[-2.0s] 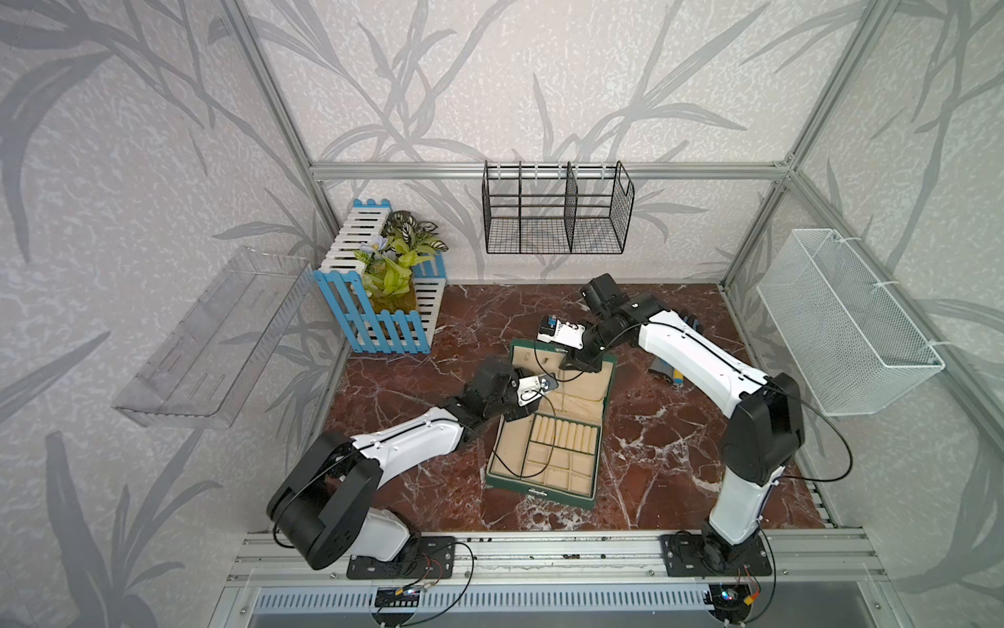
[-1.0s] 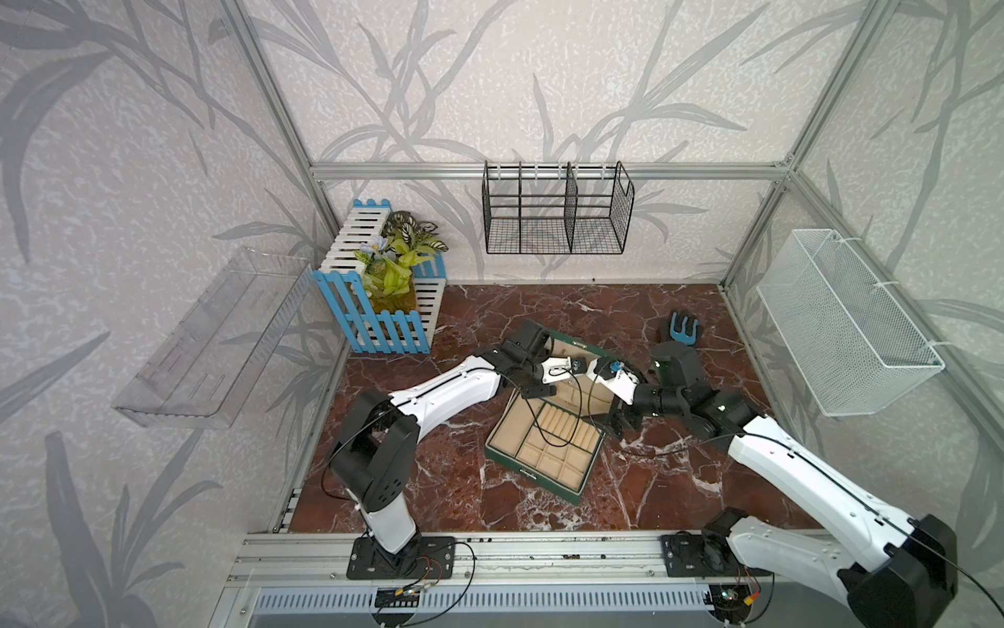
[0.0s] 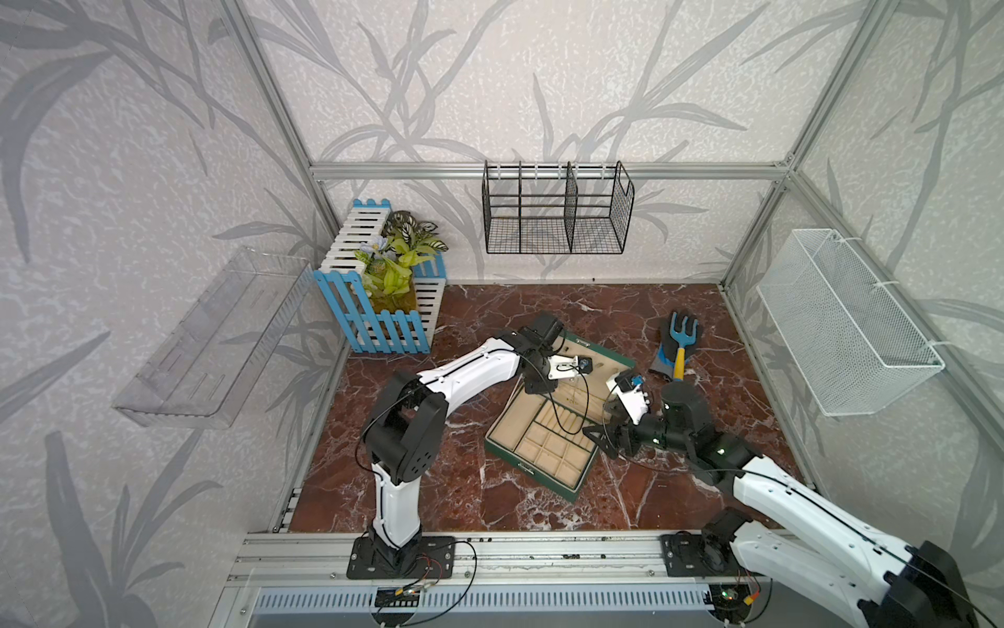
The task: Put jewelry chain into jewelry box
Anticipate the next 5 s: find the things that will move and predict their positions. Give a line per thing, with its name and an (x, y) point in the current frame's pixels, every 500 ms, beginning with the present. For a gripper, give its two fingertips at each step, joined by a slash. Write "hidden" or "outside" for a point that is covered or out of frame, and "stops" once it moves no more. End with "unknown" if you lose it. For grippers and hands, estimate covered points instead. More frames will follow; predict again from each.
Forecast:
green jewelry box: (559, 414) (567, 421) (576, 423) stops
left gripper: (544, 392)/(547, 385) (541, 407)/(544, 398) (542, 415)/(546, 405) stops
right gripper: (584, 432)/(591, 425) (590, 415)/(595, 409) (587, 406)/(591, 400) (576, 400)/(579, 394) (570, 395)/(573, 388) (568, 388)/(572, 382) (565, 383)/(570, 377) (566, 383)/(570, 377) (567, 384)/(572, 378) (569, 388)/(573, 382) (569, 394)/(573, 388)

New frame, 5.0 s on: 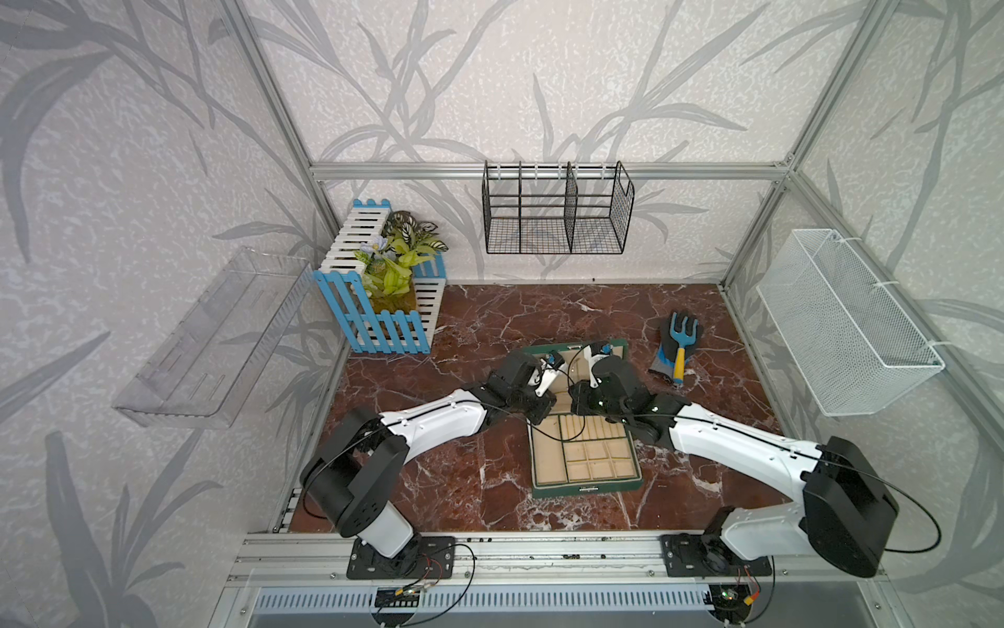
left gripper: (546, 413)/(551, 403) (546, 413)/(551, 403) (546, 413)/(551, 403) (546, 413)/(551, 403) (546, 413)/(551, 403) (546, 413)/(551, 403) (546, 413)/(551, 403) (546, 413)/(551, 403) (546, 413)/(551, 403) (547, 412)/(552, 401) (559, 399)/(538, 379)
right gripper: (569, 394)/(573, 388) (571, 398)/(574, 392) (569, 403)/(573, 397) (573, 398)/(577, 392) (575, 402)/(578, 396) (576, 403)/(579, 397) (577, 399)/(581, 393) (583, 390)/(587, 382) (580, 383)/(585, 375) (578, 383)/(586, 374) (604, 388)/(637, 380)

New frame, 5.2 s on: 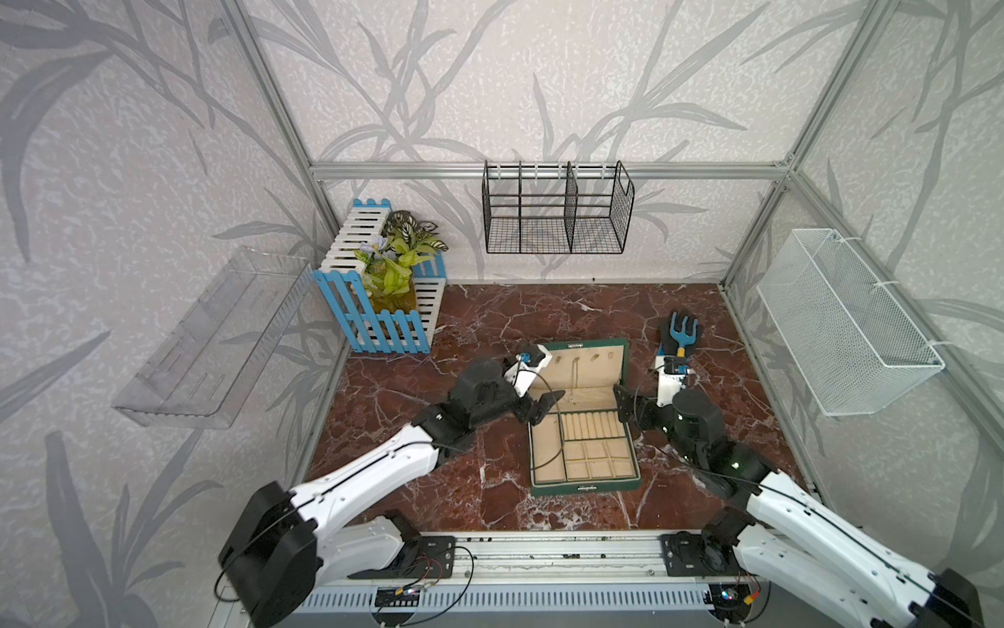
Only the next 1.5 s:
left gripper: (563, 394)/(532, 371) (449, 386)/(386, 389) (433, 387)/(377, 392) (441, 366)/(386, 366)
right gripper: (615, 389)/(657, 383) (681, 376)/(727, 387) (663, 373)/(707, 380) (656, 366)/(700, 369)

